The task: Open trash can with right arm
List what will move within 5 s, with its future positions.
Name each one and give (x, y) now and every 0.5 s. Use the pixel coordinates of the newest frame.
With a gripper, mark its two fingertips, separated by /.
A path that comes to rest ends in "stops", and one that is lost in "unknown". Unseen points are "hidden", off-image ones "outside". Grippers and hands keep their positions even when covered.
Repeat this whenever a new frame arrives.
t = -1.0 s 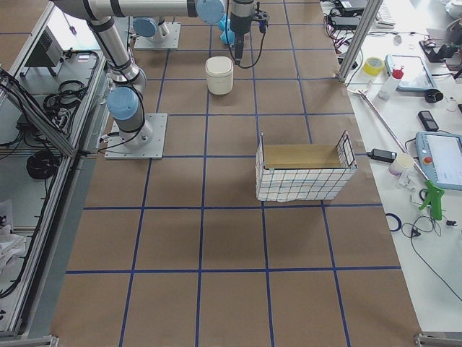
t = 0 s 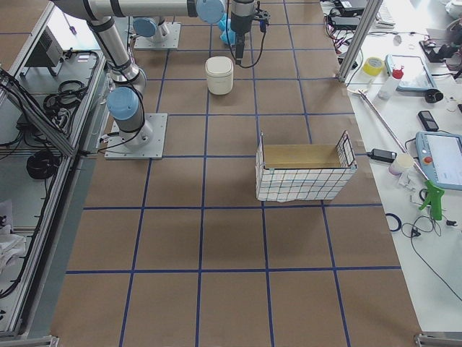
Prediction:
robot gripper: (238, 64)/(238, 63) (238, 64)/(238, 63) (238, 64)/(238, 63) (237, 65)/(237, 63) (237, 65)/(237, 64) (237, 65)/(237, 64) (236, 65)/(236, 64) (233, 64)/(234, 63) (229, 62)/(229, 61) (224, 60)/(225, 60) (221, 64)/(223, 63)

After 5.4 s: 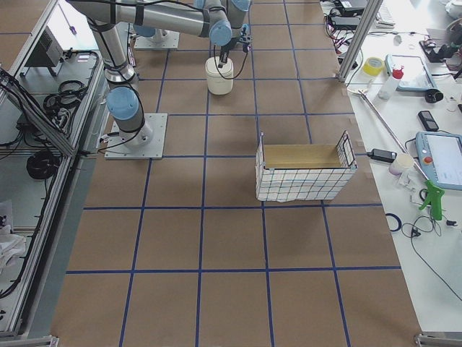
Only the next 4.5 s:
robot gripper: (219, 67)/(221, 67) (219, 71)/(220, 71) (219, 72)/(221, 72) (222, 68)/(223, 68) (224, 64)/(226, 64) (231, 65)/(232, 64) (240, 66)/(240, 65) (245, 67)/(245, 65) stops

